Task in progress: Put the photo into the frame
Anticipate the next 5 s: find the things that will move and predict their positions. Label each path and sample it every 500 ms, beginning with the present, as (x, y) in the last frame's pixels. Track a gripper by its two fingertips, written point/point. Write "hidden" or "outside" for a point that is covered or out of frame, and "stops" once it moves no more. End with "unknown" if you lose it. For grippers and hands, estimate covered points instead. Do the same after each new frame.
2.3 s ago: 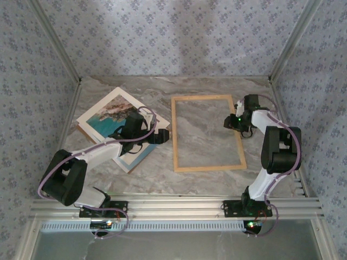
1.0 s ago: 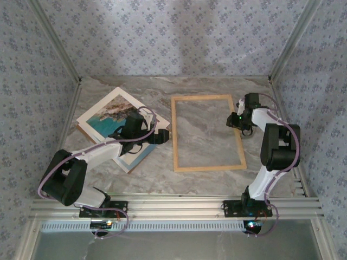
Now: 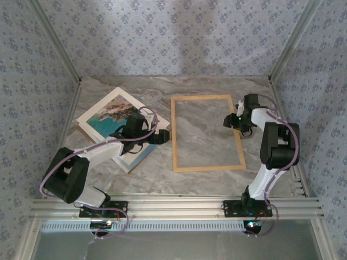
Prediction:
wooden picture frame: (205, 133) (207, 133) (207, 133) (207, 133) (207, 133) (209, 132) (213, 131) (217, 130) stops
robot's left gripper: (155, 134)/(169, 135) (155, 134)/(169, 135) (155, 134)/(169, 135) (139, 132)/(155, 131) (123, 130)/(139, 125) (123, 130)/(139, 125) (138, 129)/(153, 125) (154, 134)/(168, 133) (153, 146)/(164, 146) (120, 134)/(133, 127) (108, 145)/(122, 136)
robot's right gripper: (226, 125)/(234, 128) (227, 125)/(236, 128) (226, 124)/(236, 126) (195, 129)/(206, 128) (161, 141)/(169, 138) (169, 139)/(177, 137) (169, 133)/(178, 130) (183, 129)/(193, 127) (183, 127)/(193, 125) (162, 125)/(172, 123) (162, 129)/(171, 127)

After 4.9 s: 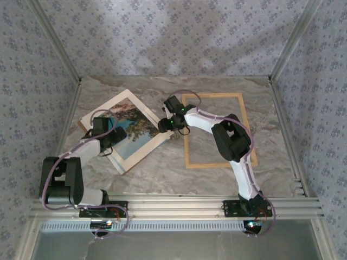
white mat border: (127, 128) (128, 127) (128, 127) (127, 125) (126, 125) (126, 124) (126, 124) (127, 125) (128, 126) (159, 123) (189, 119)
robot's left gripper: (108, 143)/(121, 134) (108, 144)/(122, 135) (109, 144)/(122, 134) (109, 143)/(122, 134) (109, 143)/(122, 134) (109, 143)/(122, 134) (109, 143)/(122, 134) (109, 143)/(122, 134) (112, 142)/(124, 133) (114, 126)/(124, 116) (121, 130)/(132, 120)
robot's right gripper: (162, 129)/(172, 127) (159, 130)/(169, 129) (160, 127)/(169, 128) (160, 123)/(168, 125) (161, 121)/(167, 126) (161, 116)/(166, 122) (161, 112)/(164, 120) (161, 117)/(164, 122) (165, 122)/(165, 123) (185, 108)/(186, 108) (232, 117)/(232, 117)

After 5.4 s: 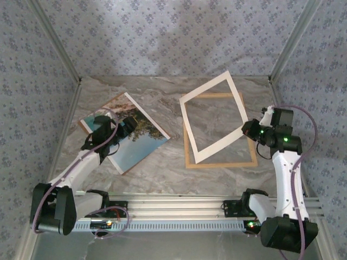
white mat border: (214, 116) (216, 122) (217, 125) (217, 126) (218, 126) (218, 126) (218, 127) stops
robot's left gripper: (123, 131)/(134, 121) (123, 132)/(135, 123) (124, 132)/(135, 123) (125, 132)/(136, 123) (125, 132)/(137, 123) (126, 133)/(137, 124) (126, 135)/(138, 126) (127, 135)/(138, 125) (129, 131)/(140, 122) (135, 128)/(147, 121) (136, 131)/(148, 124)
robot's right gripper: (243, 127)/(244, 127) (245, 134)/(245, 134) (244, 139)/(245, 139) (242, 142)/(243, 143) (244, 141)/(247, 144) (243, 145)/(248, 149) (242, 145)/(251, 153) (241, 142)/(255, 152) (224, 119)/(240, 124) (220, 93)/(232, 97) (221, 93)/(231, 98)

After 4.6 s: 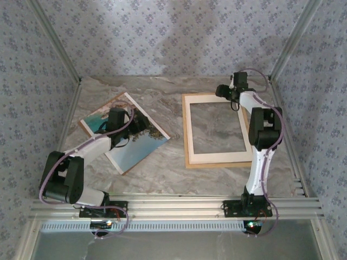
coastal landscape photo: (125, 132) (125, 132) (125, 132) (125, 132) (125, 132) (126, 131) (128, 130) (129, 128) (130, 127) stops
robot's left gripper: (135, 129)/(147, 122) (136, 131)/(148, 124) (136, 132)/(149, 125) (134, 132)/(148, 126) (113, 138)/(126, 129) (112, 144)/(125, 134) (114, 142)/(127, 133) (122, 140)/(133, 131) stops
robot's right gripper: (219, 92)/(231, 96) (221, 95)/(231, 100) (221, 94)/(231, 100) (225, 105)/(237, 111) (171, 130)/(183, 128) (155, 136)/(167, 132) (156, 137)/(167, 133) (156, 136)/(167, 136) (154, 129)/(162, 132) (155, 126)/(162, 128) (155, 125)/(161, 125)

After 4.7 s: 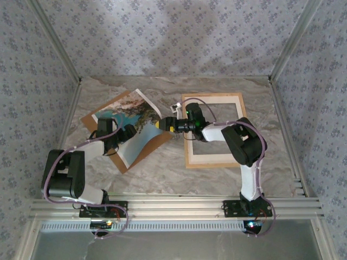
coastal landscape photo: (131, 126) (130, 125) (130, 125) (132, 124) (137, 123) (142, 122) (140, 121) (139, 121) (139, 121) (145, 116) (152, 111)
robot's left gripper: (122, 140)/(134, 131) (123, 140)/(135, 131) (124, 139)/(136, 131) (125, 140)/(137, 132) (115, 140)/(126, 129) (126, 147)/(134, 135) (141, 143)/(153, 136) (157, 130)/(173, 135) (163, 131)/(167, 134) (159, 126)/(160, 126) (148, 107)/(148, 107)
robot's right gripper: (156, 125)/(163, 127) (155, 126)/(160, 127) (147, 122)/(155, 123) (152, 122)/(157, 124) (166, 116)/(170, 119) (168, 108)/(171, 112) (166, 102)/(168, 106) (165, 104)/(168, 108) (166, 105)/(169, 109) (172, 100)/(178, 106) (194, 88)/(203, 86)

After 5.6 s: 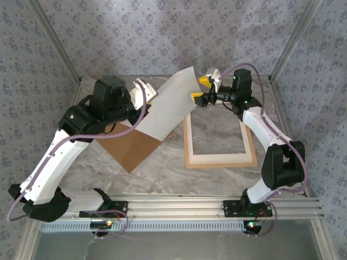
coastal landscape photo: (162, 105) (161, 107) (171, 105) (189, 120) (203, 124) (211, 125) (214, 126) (215, 127) (216, 127) (217, 128) (217, 129)
robot's left gripper: (149, 101)/(149, 102) (145, 99)/(145, 99) (141, 90)/(147, 94) (113, 81)/(135, 87) (119, 100)/(139, 104) (127, 107)/(147, 111) (128, 108)/(147, 112) (128, 108)/(147, 112) (128, 109)/(147, 112) (128, 110)/(148, 114) (121, 119)/(139, 120)
robot's right gripper: (191, 95)/(198, 82) (193, 96)/(194, 90) (193, 97)/(193, 97) (208, 109)/(208, 109) (225, 115)/(225, 115) (232, 112)/(232, 112) (234, 113)/(234, 113) (234, 113)/(234, 113) (233, 115)/(236, 115) (232, 118)/(241, 119) (234, 109)/(245, 110)

